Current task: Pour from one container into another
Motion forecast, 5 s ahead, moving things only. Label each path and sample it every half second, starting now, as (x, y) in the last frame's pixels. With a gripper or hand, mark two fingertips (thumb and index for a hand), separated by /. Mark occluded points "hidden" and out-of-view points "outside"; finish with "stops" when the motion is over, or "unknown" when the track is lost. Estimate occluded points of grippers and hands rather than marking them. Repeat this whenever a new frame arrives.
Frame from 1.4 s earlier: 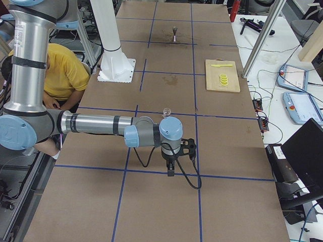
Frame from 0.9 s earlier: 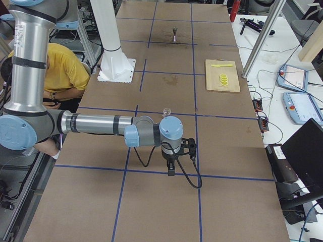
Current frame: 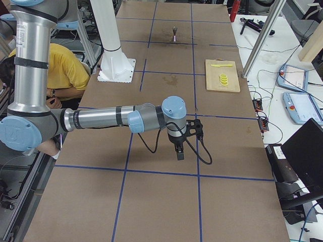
robot's left gripper: outside outside outside outside/(187, 0) (193, 13)/(188, 17) (188, 21)/(184, 25) (182, 26)/(178, 30) (179, 28)/(176, 32) (176, 31)/(173, 36) (174, 34)/(172, 38) (174, 35)/(171, 40)
robot's right gripper: (178, 141)/(180, 158) (181, 137)/(183, 154) stops

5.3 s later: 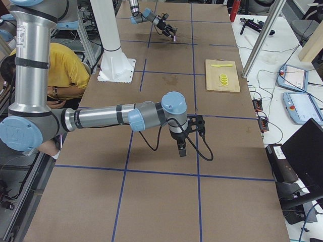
metal jigger: (175, 34) (175, 34) (175, 34) (175, 34) (175, 34) (175, 33) (175, 31) (173, 30) (170, 32) (171, 36) (175, 44)
green-handled reacher tool: (61, 136) (61, 136) (61, 136) (61, 136) (60, 136) (59, 138) (57, 142) (55, 143) (55, 142) (54, 144) (52, 150)
robot's left gripper: (174, 36)/(171, 40) (174, 38)/(172, 40) (174, 37)/(172, 40) (174, 37)/(173, 39) (174, 37)/(173, 39) (174, 37)/(174, 38) (175, 35)/(174, 36) (173, 33)/(171, 34) (168, 36)/(167, 37) (170, 41)/(168, 41) (176, 49)/(174, 49)

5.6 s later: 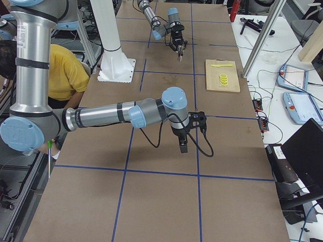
green-handled reacher tool: (49, 156) (49, 158) (49, 157) (50, 156) (51, 154) (51, 153) (50, 151) (51, 150) (53, 148) (54, 146) (55, 145)
robot's right gripper: (184, 134)/(185, 150) (186, 114)/(186, 130) (183, 99)/(181, 113) (178, 95)/(175, 106) (174, 97)/(172, 107) (173, 100)/(170, 110) (171, 105)/(168, 115) (170, 106)/(167, 116) (169, 109)/(167, 119) (169, 111)/(167, 120) (169, 113)/(168, 119)

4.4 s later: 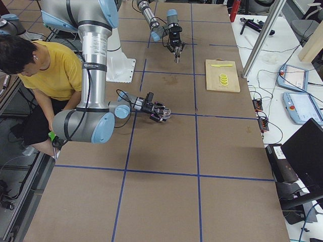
small clear glass cup: (167, 113) (167, 113) (169, 110) (173, 103) (177, 96) (180, 86) (184, 76) (184, 67) (183, 60) (181, 57) (179, 55)
green-handled reacher tool: (53, 146) (55, 145) (56, 143) (57, 141) (59, 139) (59, 139) (59, 139) (59, 139) (58, 140) (58, 141) (57, 143)
robot's right gripper: (169, 111)/(167, 120) (169, 112)/(168, 119) (169, 112)/(168, 117) (173, 105)/(171, 110) (179, 96)/(178, 101) (185, 90)/(184, 94) (187, 77)/(187, 80) (186, 67)/(187, 70) (184, 60)/(185, 62) (181, 58)/(183, 59) (180, 56)/(181, 57)

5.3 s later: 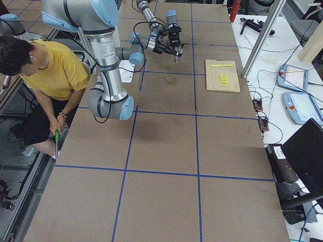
small clear glass cup: (178, 53) (178, 52) (179, 51) (179, 50) (179, 49) (180, 48) stops
green-handled reacher tool: (57, 144) (60, 138) (59, 139) (59, 140) (59, 140) (60, 139) stops
robot's right gripper: (179, 55)/(181, 56) (179, 54)/(182, 54) (179, 54)/(182, 54) (180, 53)/(182, 53) (180, 52)/(182, 51) (181, 51)/(183, 48) stops

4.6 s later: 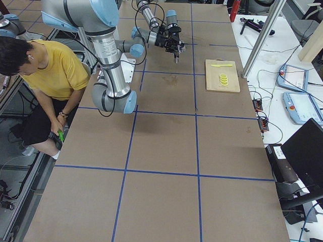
metal jigger: (177, 55) (177, 55) (177, 55) (177, 54) (178, 50) (180, 47) (179, 41) (177, 33) (176, 25) (174, 23) (173, 24)
green-handled reacher tool: (62, 138) (62, 138) (62, 138) (61, 138) (58, 139) (56, 140) (55, 141) (55, 143) (55, 144) (55, 146) (54, 149)
hand on the left: (62, 131)/(59, 136) (62, 130)/(58, 136) (62, 130)/(58, 136) (61, 130)/(58, 136) (59, 130)/(57, 136) (57, 130)/(57, 136) (57, 130)/(56, 136) (58, 131)/(55, 136) (59, 132)/(55, 135) (59, 135)/(54, 137) (58, 138)/(53, 140)
robot's left gripper: (176, 60)/(174, 61) (176, 60)/(174, 60) (176, 60)/(174, 60) (176, 60)/(174, 60) (177, 59)/(175, 59) (178, 54)/(175, 54) (179, 47)/(176, 48) (175, 39)/(173, 40) (175, 30)/(173, 30) (175, 25)/(173, 25) (171, 29)/(170, 29)
robot's right gripper: (182, 50)/(184, 46) (182, 49)/(184, 46) (181, 48)/(184, 46) (181, 47)/(183, 46) (183, 49)/(185, 49) (184, 51)/(186, 50) stops

